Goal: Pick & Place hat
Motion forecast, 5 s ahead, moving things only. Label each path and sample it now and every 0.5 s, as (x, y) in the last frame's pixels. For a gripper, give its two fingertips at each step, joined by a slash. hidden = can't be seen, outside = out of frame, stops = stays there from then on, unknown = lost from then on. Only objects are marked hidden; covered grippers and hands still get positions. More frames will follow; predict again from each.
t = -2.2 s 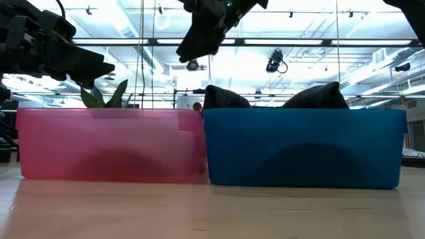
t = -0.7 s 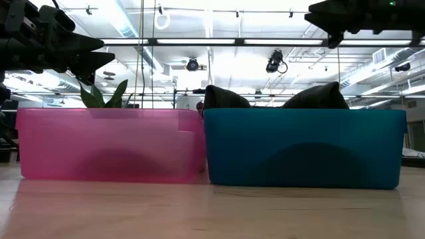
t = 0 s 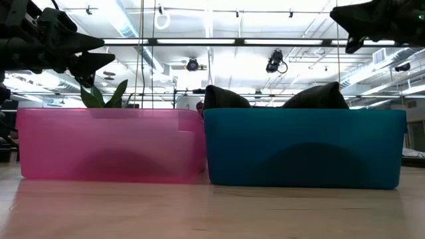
robot's left gripper: (119, 61)/(110, 50) (119, 61)/(110, 50) (119, 57)/(109, 45) (119, 51)/(109, 39) (114, 42)/(101, 29) (109, 22)/(92, 8) (108, 32)/(91, 19) (95, 34)/(79, 18) (53, 43)/(32, 23) outside outside
robot's right gripper: (333, 12)/(331, 14) (339, 23)/(339, 23) (335, 38)/(335, 39) (332, 64)/(332, 64) stops

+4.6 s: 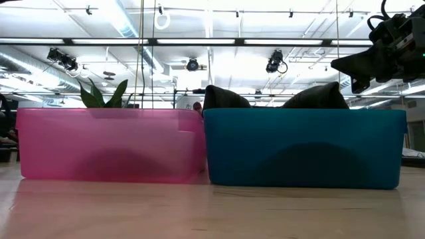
tan cloth hat: hidden hidden hidden hidden hidden hidden hidden hidden (66, 45) (108, 67) (122, 88)
robot's left gripper: outside outside outside outside outside outside outside outside (107, 40)/(107, 40) (161, 45)/(161, 45) (158, 72)/(158, 72)

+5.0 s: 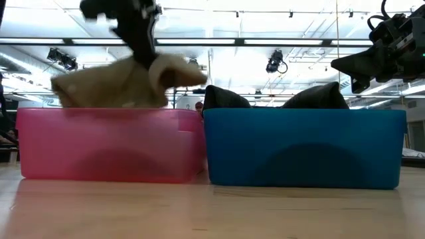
tan cloth hat: (122, 88) (119, 100) (115, 112) (112, 123) stops
robot's left gripper: (158, 72)/(158, 72) (154, 118)/(154, 118) (157, 131)/(157, 132) (153, 128)/(151, 132) (161, 93)/(157, 100) (142, 54)/(137, 58) (151, 70)/(146, 74) (149, 107)/(143, 109) (134, 131)/(129, 133) (135, 138)/(130, 140) (131, 147)/(131, 148)

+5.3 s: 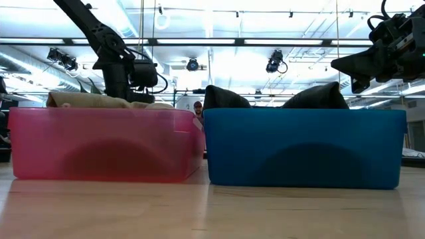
tan cloth hat: (112, 123) (112, 123) (112, 123) (112, 123) (112, 123) (112, 123) (112, 123) (109, 123) (101, 123) (95, 123) (95, 123)
dark grey cap: hidden (168, 115) (189, 81) (207, 61) (224, 51) (242, 41) (258, 64) (265, 89) (260, 104) (256, 117) (256, 117)
pink plastic bin: (106, 145) (106, 145) (106, 145) (106, 145) (106, 145) (106, 145) (106, 145) (102, 145) (92, 144) (84, 144) (84, 144)
blue plastic bin: (305, 148) (305, 148) (305, 148) (305, 148) (305, 148) (305, 148) (301, 148) (292, 148) (275, 148) (261, 147) (261, 147)
robot's left gripper: (134, 143)/(134, 143) (160, 106)/(160, 106) (184, 74)/(184, 74) (204, 46)/(204, 46) (224, 38)/(224, 38) (234, 28)/(234, 28) (252, 36)/(252, 35) (261, 97)/(261, 97) (254, 114)/(254, 114) (253, 126)/(253, 126) (251, 127)/(255, 125)

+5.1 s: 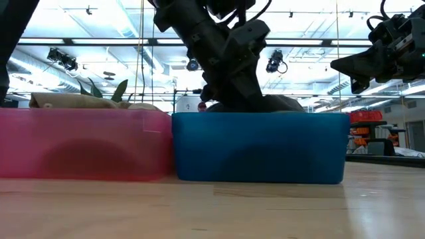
dark grey cap: (256, 118) (258, 108) stops
robot's left gripper: (249, 124)/(255, 121) (241, 91)/(250, 79) (238, 44)/(243, 29) (231, 48)/(232, 39) (218, 61)/(219, 55) (177, 62)/(175, 54) (148, 74)/(146, 67) (132, 70)/(128, 62) (122, 76)/(116, 69) (119, 71)/(113, 62) (118, 72)/(112, 64)
robot's right gripper: (331, 65)/(330, 66) (331, 65)/(330, 66) (331, 65)/(330, 66) (331, 64)/(330, 65) (331, 63)/(330, 63) (332, 44)/(332, 45) (332, 37)/(332, 37) (321, 26)/(321, 27) (309, 47)/(308, 47) (299, 59)/(299, 59) (283, 104)/(282, 104)

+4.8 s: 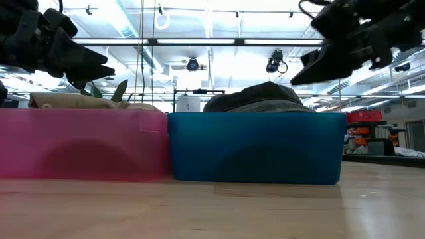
tan cloth hat: (94, 123) (89, 123) (85, 123) stops
dark grey cap: (258, 108) (259, 105) (261, 103) (262, 106) (252, 115) (247, 126) (248, 124) stops
blue plastic bin: (257, 147) (255, 145) (253, 143) (263, 147) (258, 147) (258, 147) (263, 147) stops
robot's right gripper: (290, 83)/(289, 83) (268, 124)/(268, 124) (278, 149)/(278, 149) (275, 132)/(275, 132) (262, 99)/(261, 99) (240, 113)/(239, 113) (245, 108)/(245, 109) (267, 36)/(266, 36) (320, 20)/(319, 21) (339, 24)/(339, 24) (341, 34)/(341, 34)

